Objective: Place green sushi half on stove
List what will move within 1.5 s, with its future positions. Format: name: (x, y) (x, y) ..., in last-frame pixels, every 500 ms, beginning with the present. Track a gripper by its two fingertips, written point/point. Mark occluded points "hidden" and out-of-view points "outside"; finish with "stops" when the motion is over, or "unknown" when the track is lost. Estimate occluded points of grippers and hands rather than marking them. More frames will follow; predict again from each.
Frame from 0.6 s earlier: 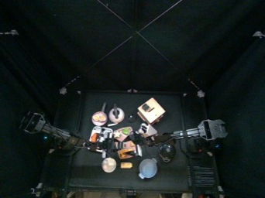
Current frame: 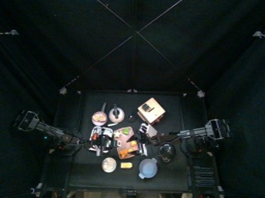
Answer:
robot's left gripper: (115, 141)/(114, 150) (108, 136)/(110, 143) (102, 142)/(107, 148) (103, 142)/(108, 149)

